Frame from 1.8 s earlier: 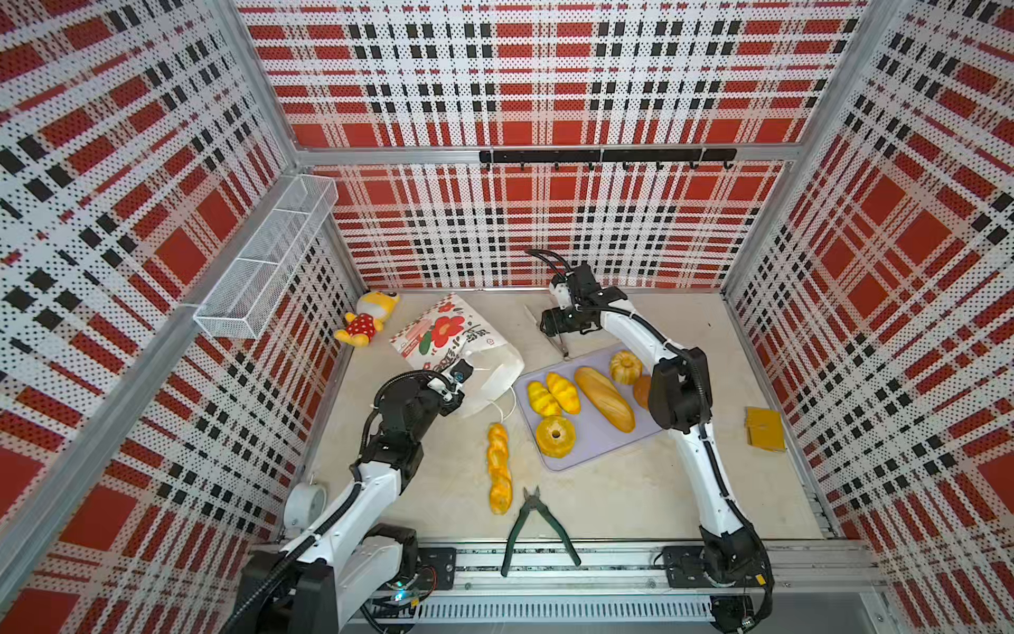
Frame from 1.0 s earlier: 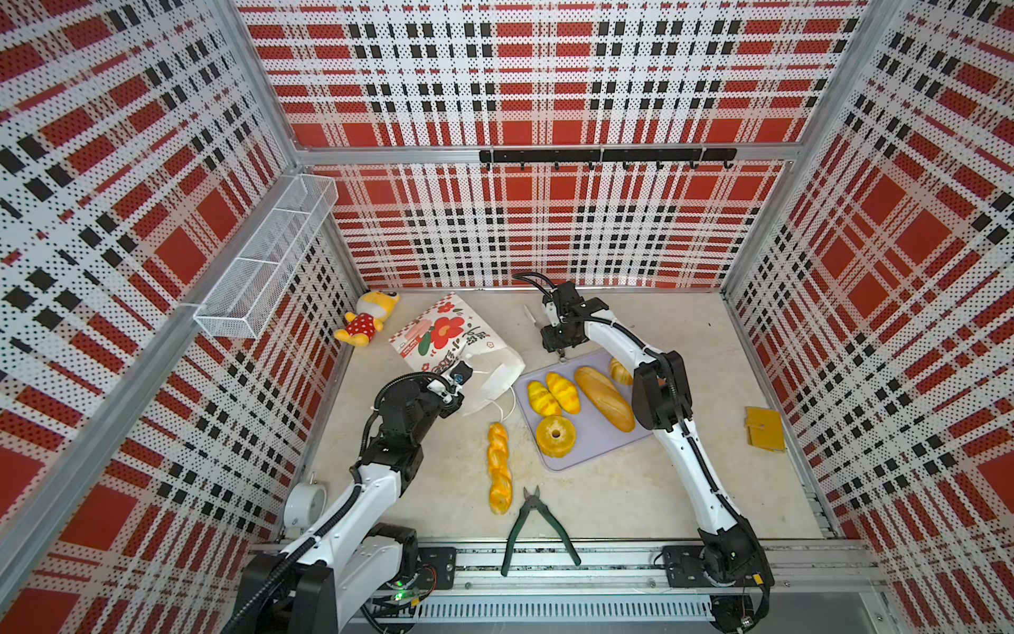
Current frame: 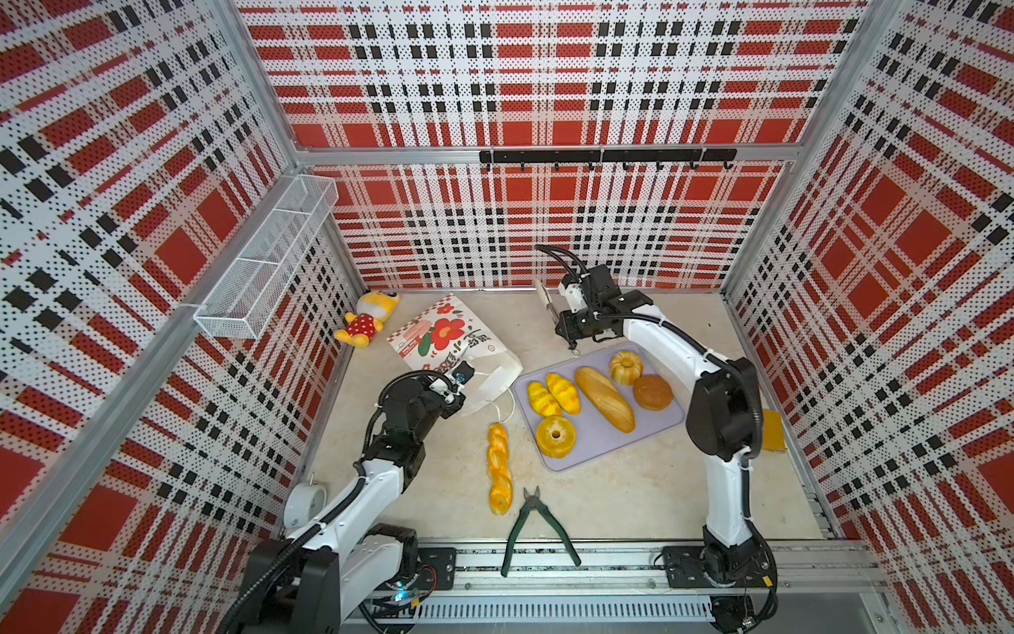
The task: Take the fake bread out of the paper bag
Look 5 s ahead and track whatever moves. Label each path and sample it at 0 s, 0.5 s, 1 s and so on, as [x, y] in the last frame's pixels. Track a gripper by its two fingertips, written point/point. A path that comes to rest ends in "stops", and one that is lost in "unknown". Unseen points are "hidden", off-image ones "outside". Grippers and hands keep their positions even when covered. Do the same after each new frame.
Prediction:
metal tongs with white tips: [553, 312] [569, 368] [535, 415] [519, 403] [502, 390] [485, 377] [491, 380] [485, 374] [476, 367] [488, 378] [506, 393]
robot's right gripper: [557, 331]/[562, 330] [569, 380]/[575, 380] [543, 426]/[548, 426] [505, 418]/[510, 419] [486, 402]/[492, 405] [483, 395]/[489, 398] [491, 397]/[497, 400] [488, 392]/[497, 397] [476, 379]/[484, 385] [477, 400]/[481, 402] [506, 399]/[510, 401]

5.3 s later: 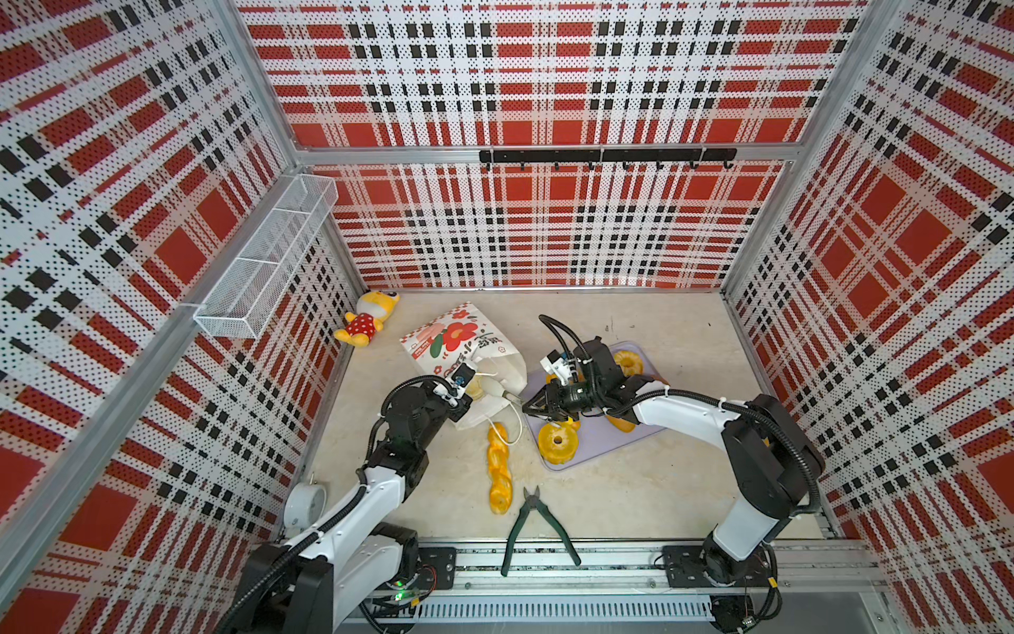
white floral paper bag: [469, 358] [466, 357] [469, 351] [470, 348] [458, 349] [454, 347] [454, 336] [456, 333] [459, 338] stops
metal tongs with white tips: [517, 403] [524, 391] [578, 416] [622, 435] [628, 430] [627, 421] [623, 420] [633, 436] [643, 460] [645, 474] [640, 470]
small round knotted bun: [479, 385] [485, 374] [536, 395] [578, 413] [587, 419] [592, 423] [592, 424] [597, 430] stops
robot's left gripper: [467, 369]/[467, 369] [464, 364]/[464, 365] [451, 340]/[451, 340] [447, 339]/[447, 339] [429, 329]/[429, 329] [424, 330]/[424, 330] [410, 315]/[410, 315] [419, 310]/[419, 310] [422, 321]/[422, 321] [423, 327]/[423, 327] [423, 329]/[424, 329]
robot's right gripper: [523, 410]/[527, 412] [544, 410]/[548, 411] [615, 437]/[620, 437] [631, 451]/[637, 453] [635, 449]/[649, 452] [643, 432]/[649, 433] [625, 425]/[631, 426] [634, 446]/[640, 447] [653, 478]/[659, 480] stops

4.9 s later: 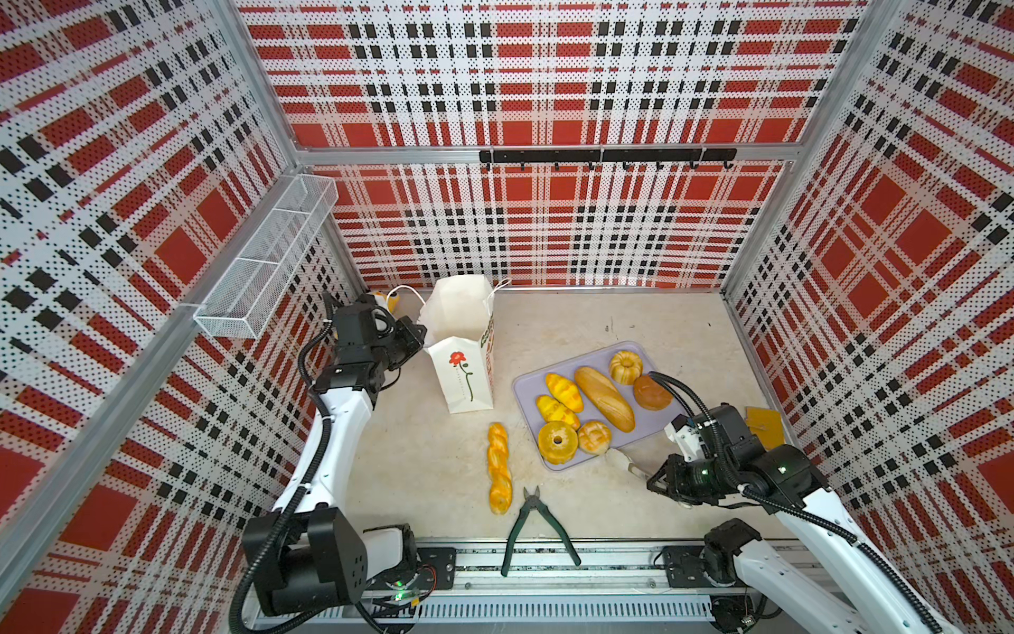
white floral paper bag: [461, 341] [459, 342] [459, 342] [459, 342] [459, 342] [459, 342] [464, 330] [471, 311] [472, 307] stops
metal tongs with white tips: [642, 472] [632, 461] [633, 456] [645, 454] [649, 429] [656, 424] [670, 423] [673, 415] [673, 391] [673, 368] [673, 358]
robot's left gripper: [423, 329]/[424, 329] [424, 330]/[424, 330] [417, 331]/[431, 321] [405, 336]/[436, 317] [398, 363]/[436, 352] [454, 445]/[481, 437] [462, 402]/[481, 395] [474, 361]/[492, 355] [462, 378]/[491, 370] [423, 367]/[462, 360] [401, 378]/[442, 375]
robot's right gripper: [649, 487]/[656, 489] [636, 470]/[642, 472] [634, 464]/[640, 466] [649, 466]/[656, 467] [653, 439]/[660, 440] [660, 436]/[667, 437] [674, 440]/[681, 442] [677, 439]/[685, 440] [687, 382]/[694, 383] [674, 352]/[701, 350] [680, 363]/[720, 364]

